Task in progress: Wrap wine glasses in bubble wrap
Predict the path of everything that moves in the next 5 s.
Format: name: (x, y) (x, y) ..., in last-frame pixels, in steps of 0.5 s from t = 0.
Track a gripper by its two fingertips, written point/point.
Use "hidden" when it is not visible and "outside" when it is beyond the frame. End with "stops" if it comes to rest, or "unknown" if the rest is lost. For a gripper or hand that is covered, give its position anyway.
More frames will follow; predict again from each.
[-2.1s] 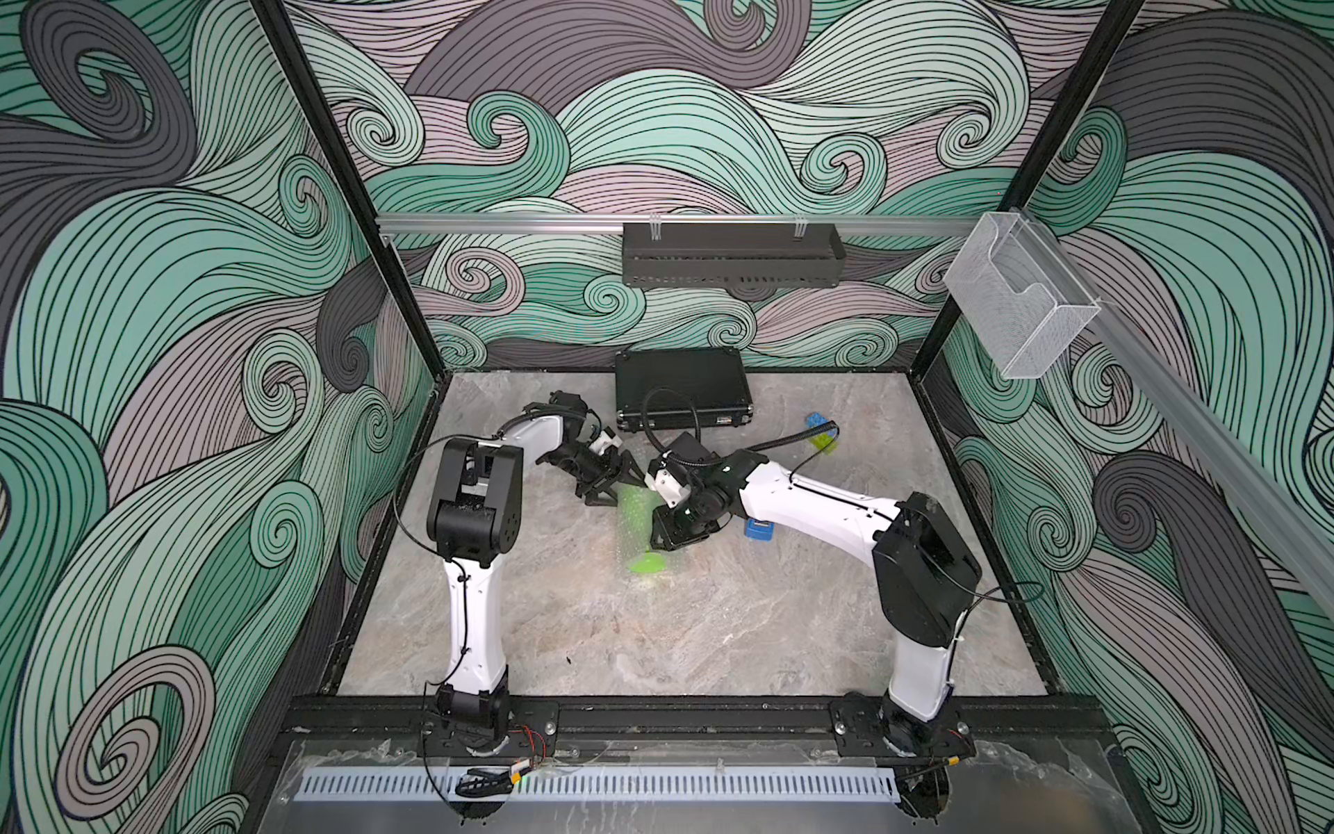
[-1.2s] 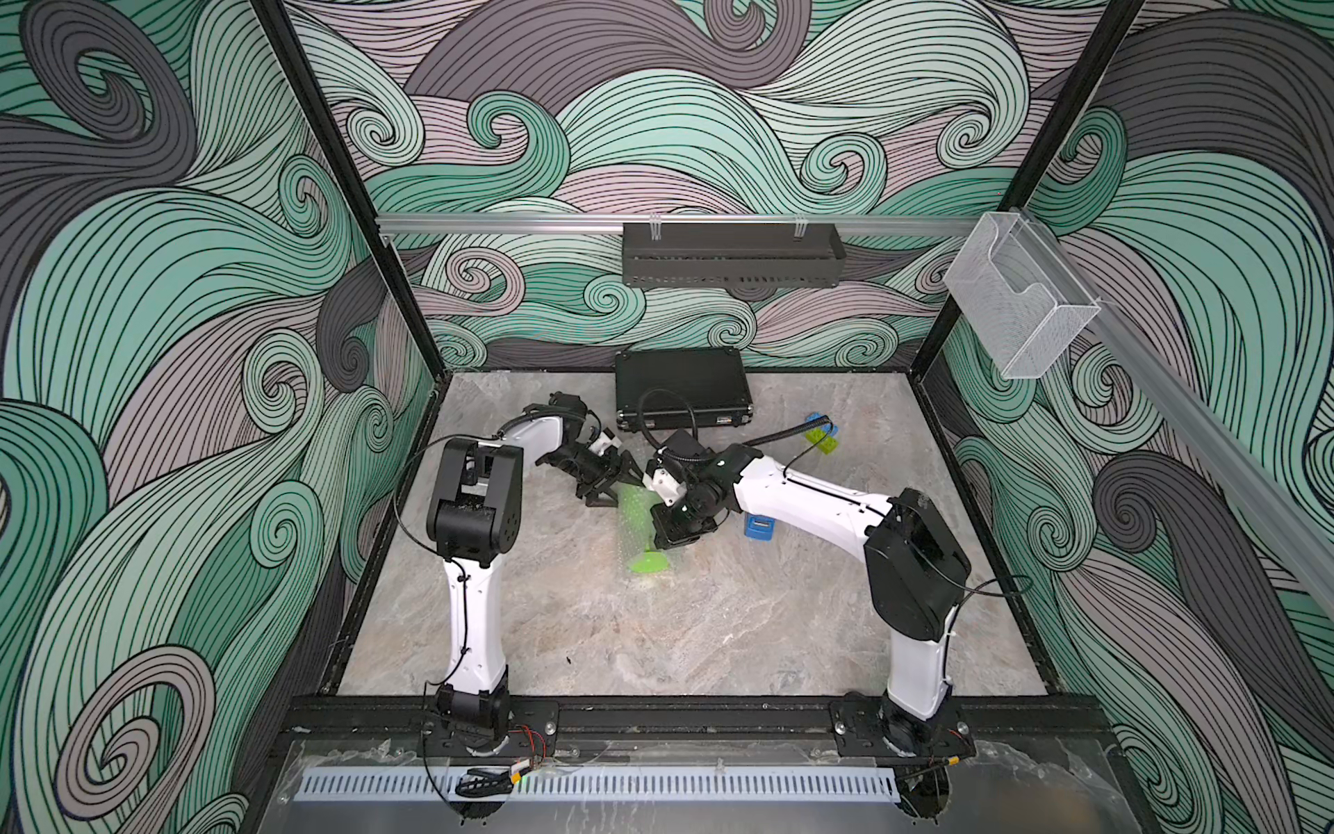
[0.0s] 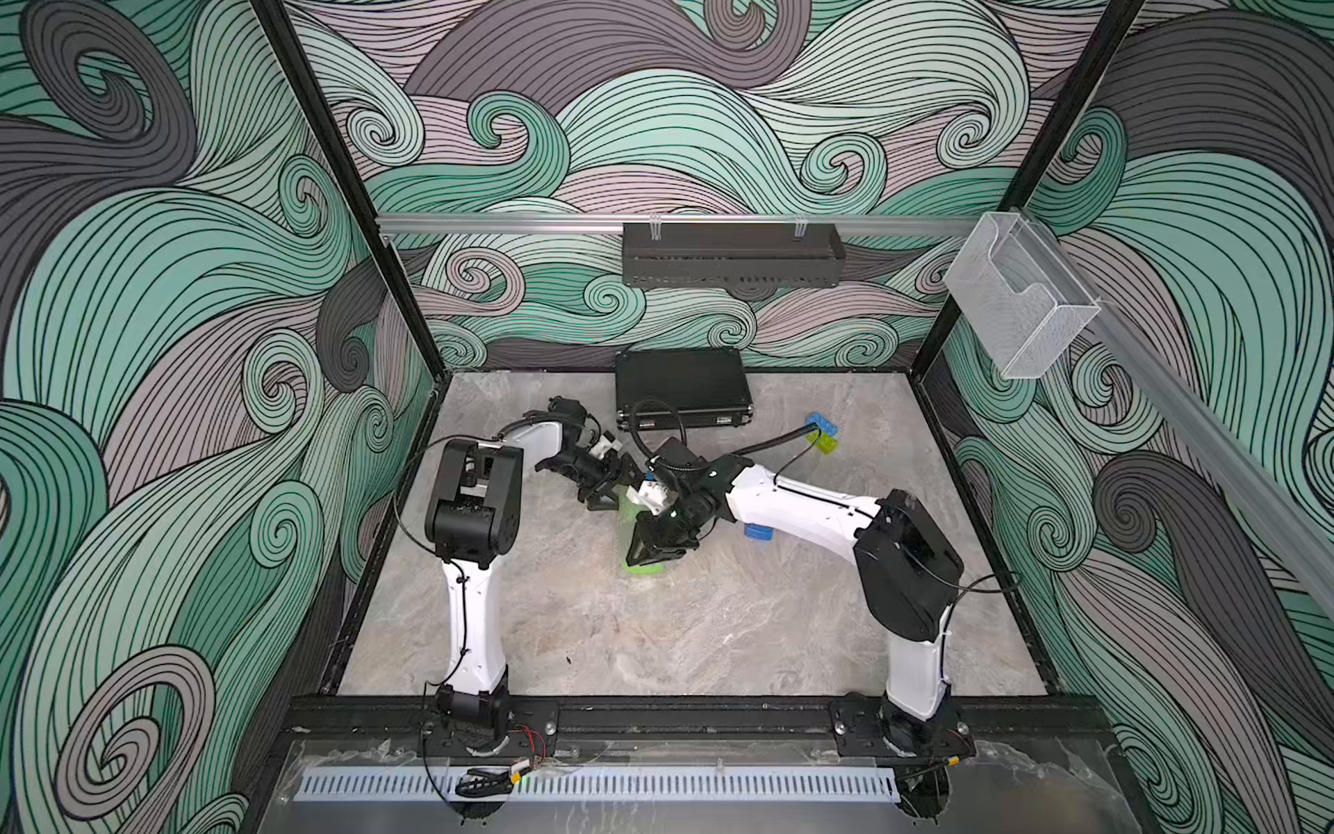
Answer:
robot's right gripper: (629, 562)/(640, 562) (641, 521)/(657, 525) (629, 530)/(644, 537) (638, 533)/(639, 533) (653, 537)/(663, 541) (756, 497)/(770, 505) (757, 503)/(768, 511) (760, 505)/(770, 513) (755, 507)/(763, 514) stops

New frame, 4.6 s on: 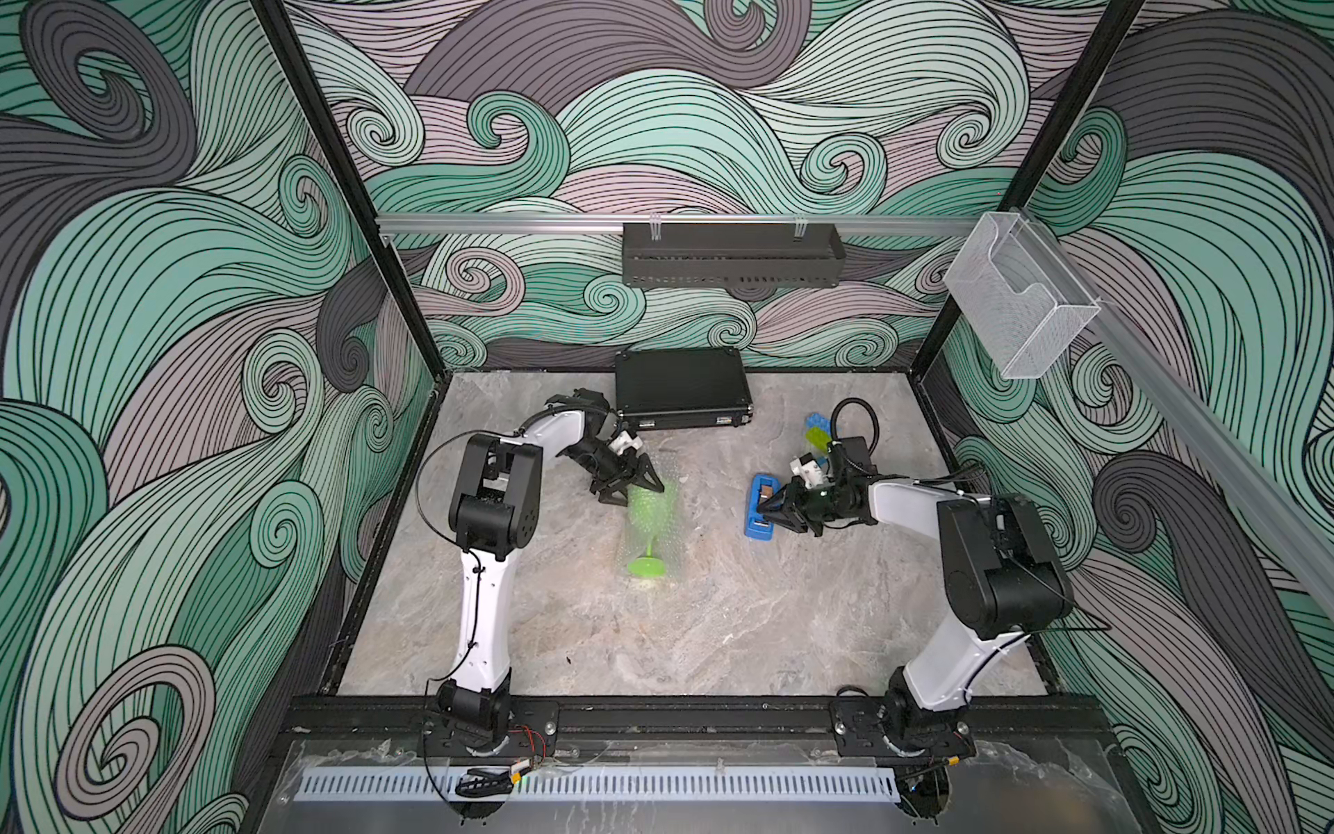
robot's right gripper: (758, 510)/(763, 516) (755, 502)/(755, 502) (758, 491)/(759, 491) (760, 483)/(760, 484) (763, 474)/(764, 475) (763, 467)/(763, 468) (764, 459)/(764, 459) (765, 453)/(765, 453) (766, 460)/(766, 460) (754, 516)/(754, 516) (757, 524)/(758, 524)

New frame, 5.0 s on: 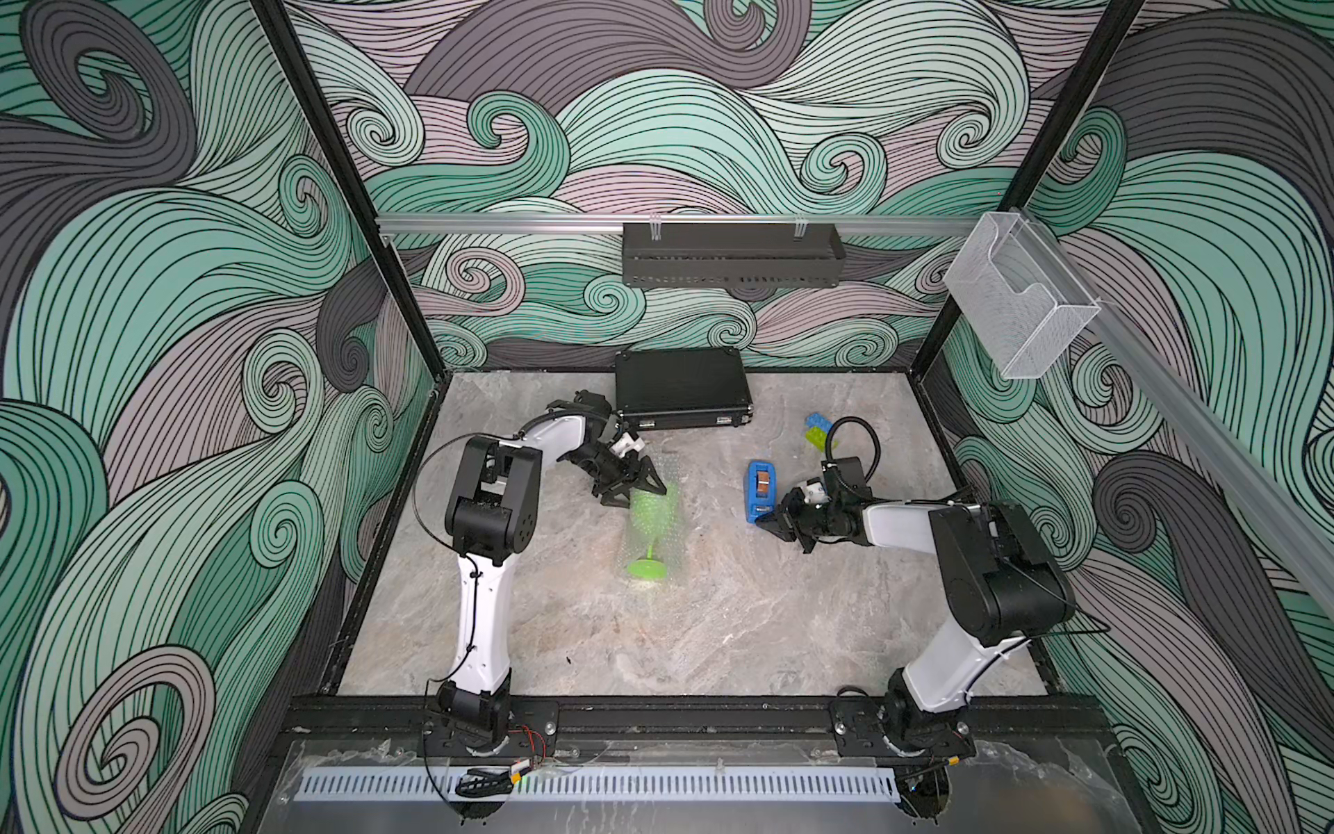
robot's right gripper: (757, 524)/(758, 524) (765, 546)/(766, 546) (704, 481)/(705, 481) (680, 499)/(681, 499) (665, 509)/(665, 509) (665, 510)/(667, 510) (667, 506)/(676, 506) (684, 522)/(694, 521) (670, 512)/(671, 512) (672, 517)/(673, 517) (661, 511)/(668, 514)

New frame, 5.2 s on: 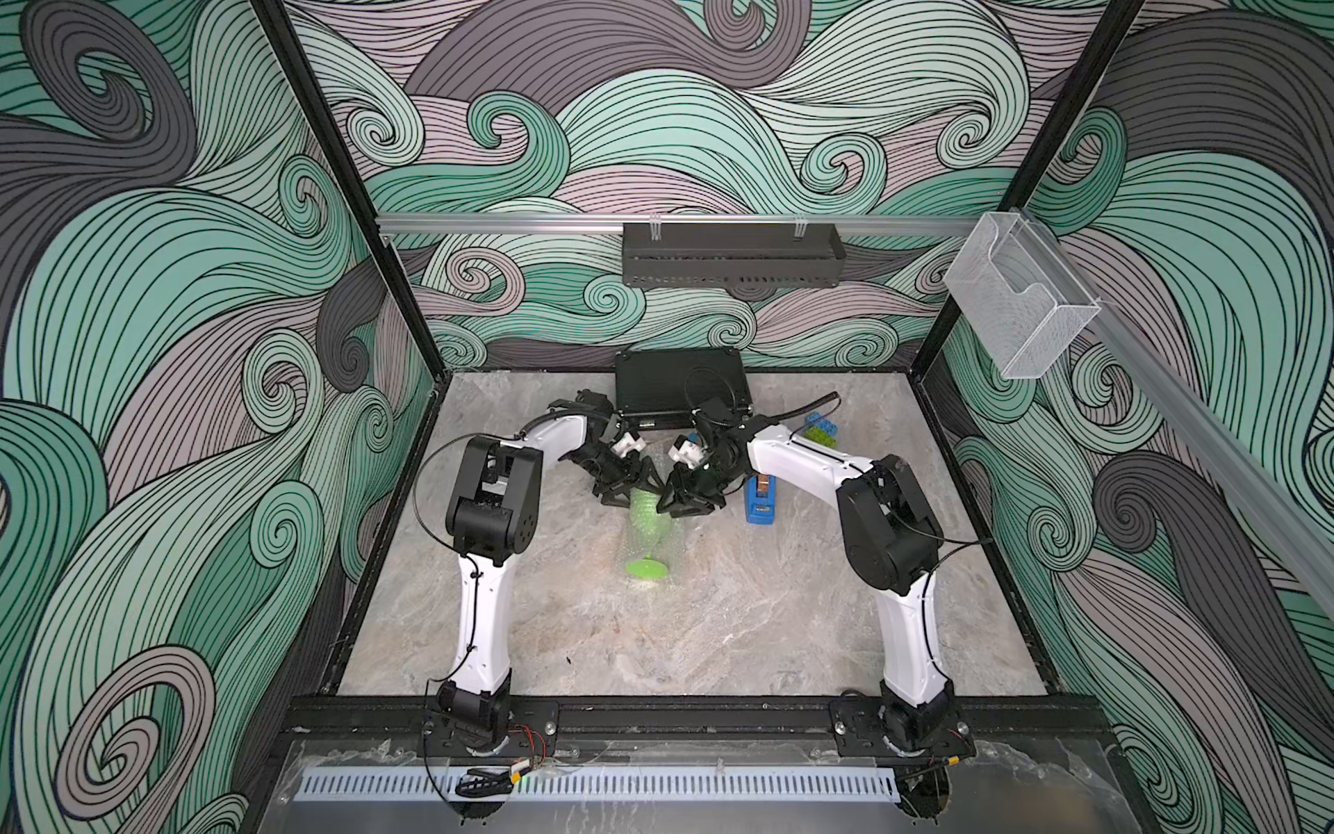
robot's left gripper: (638, 508)/(664, 496) (640, 508)/(665, 496) (641, 510)/(666, 496) (631, 506)/(669, 495) (612, 500)/(651, 502) (609, 540)/(646, 564) (584, 501)/(624, 529) (628, 498)/(663, 524) (642, 522)/(669, 550) (642, 532)/(663, 553) (636, 539)/(651, 555)
robot's right gripper: (660, 509)/(674, 514) (660, 523)/(696, 532) (641, 532)/(673, 540) (689, 478)/(721, 495) (648, 435)/(677, 443) (669, 472)/(677, 473) (694, 503)/(708, 507) (724, 484)/(739, 490) (705, 521)/(715, 523) (695, 541)/(701, 544) (680, 529)/(689, 536)

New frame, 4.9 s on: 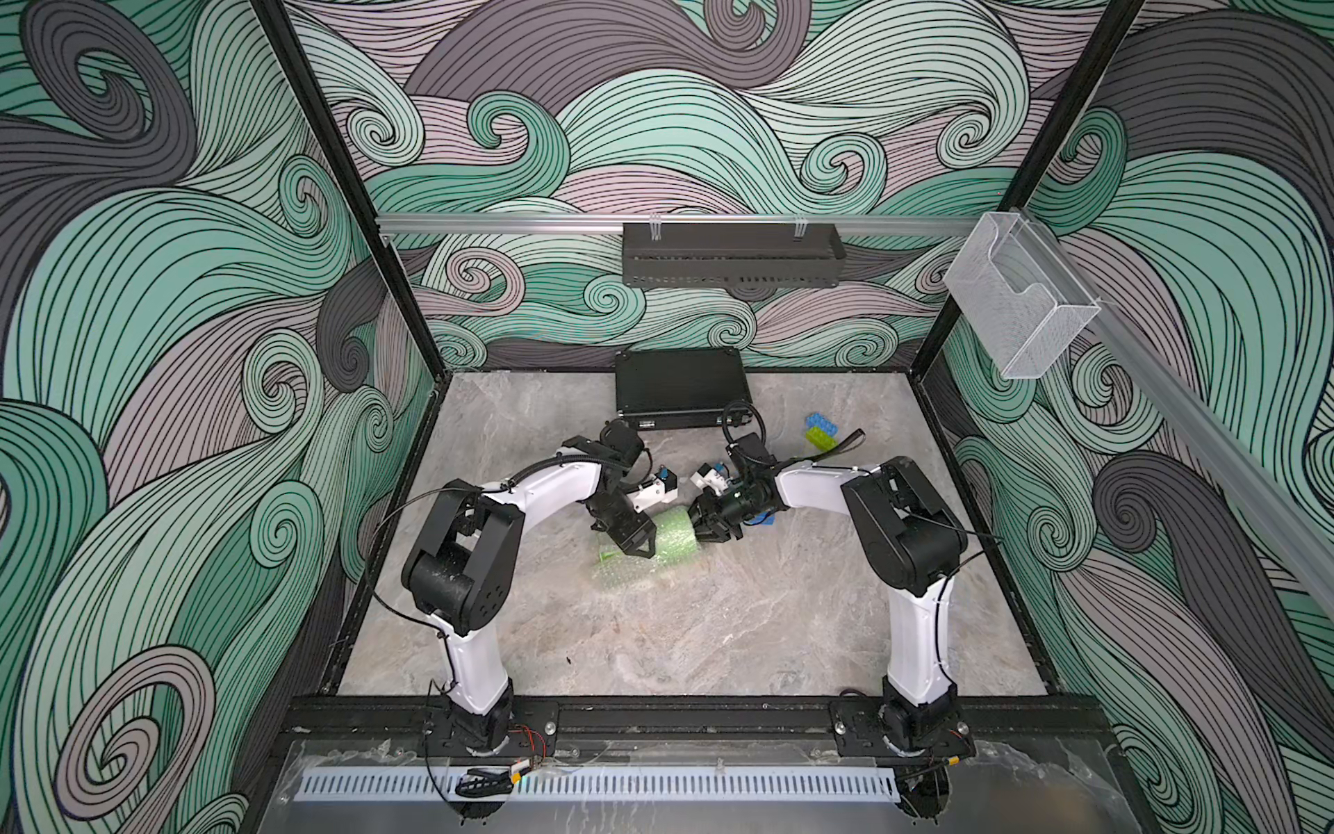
green wine glass in bubble wrap: (652, 544) (652, 544) (652, 544) (652, 542) (652, 542) (648, 540) (651, 540) (652, 541) (660, 538) (679, 527) (686, 525)
robot's left gripper: (636, 538)/(652, 554) (635, 545)/(650, 561) (635, 546)/(649, 562) (635, 545)/(649, 561) (634, 546)/(648, 562) (633, 546)/(647, 562) (634, 546)/(648, 562) (629, 550)/(643, 566) (630, 465)/(664, 492) (594, 451)/(626, 440) (617, 469)/(646, 460)
robot's right gripper: (675, 532)/(683, 538) (719, 525)/(735, 537) (701, 512)/(714, 530) (691, 517)/(696, 523) (686, 520)/(696, 533) (686, 512)/(697, 531) (682, 519)/(688, 530) (672, 532)/(673, 534) (687, 488)/(688, 488) (691, 521)/(692, 519) (683, 541)/(686, 533)

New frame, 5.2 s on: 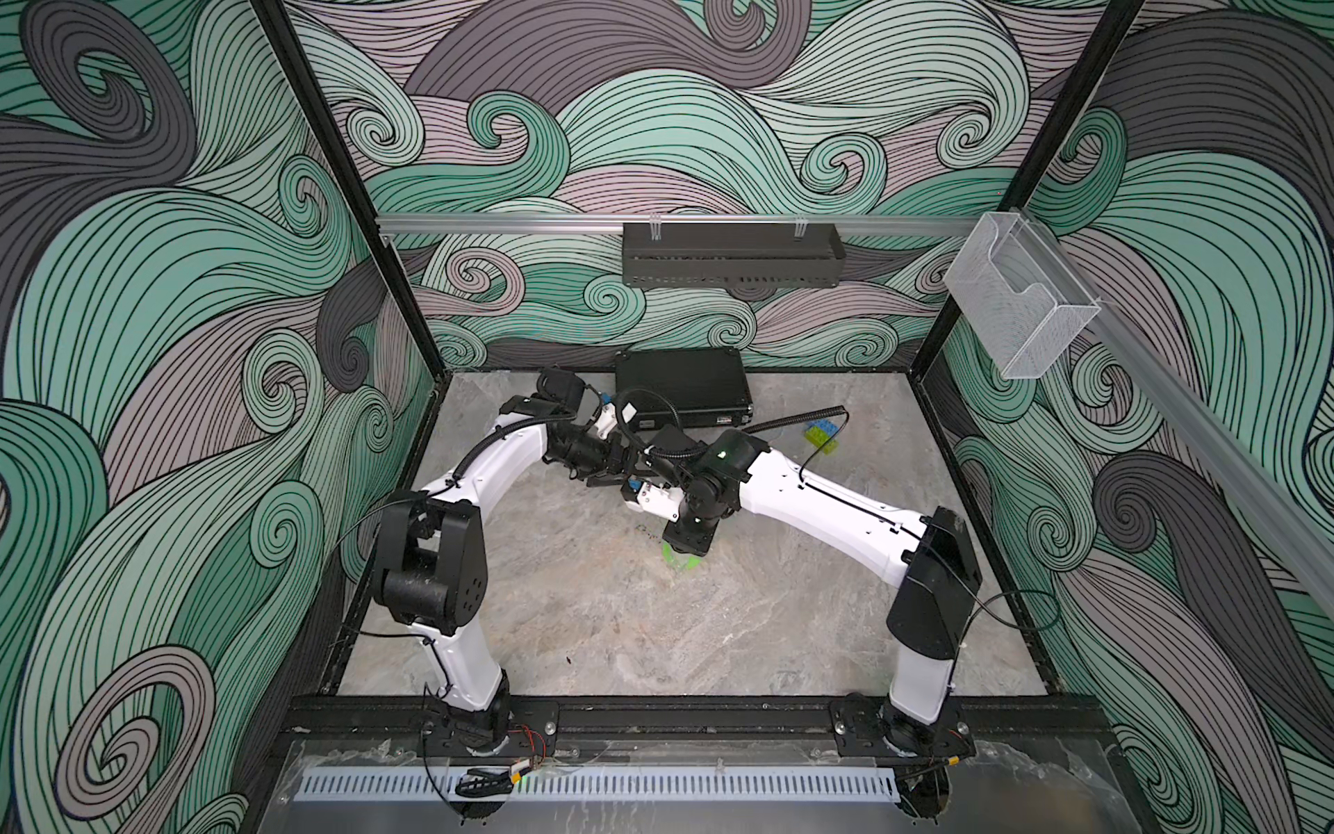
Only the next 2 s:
robot's left gripper: (631, 478)/(659, 470) (639, 486)/(668, 481) (572, 443)/(615, 449) (515, 477)/(562, 483) (500, 496)/(549, 497)
robot's right gripper: (678, 550)/(686, 530) (680, 546)/(694, 514) (743, 471)/(785, 443) (825, 476)/(875, 478) (827, 477)/(877, 478)

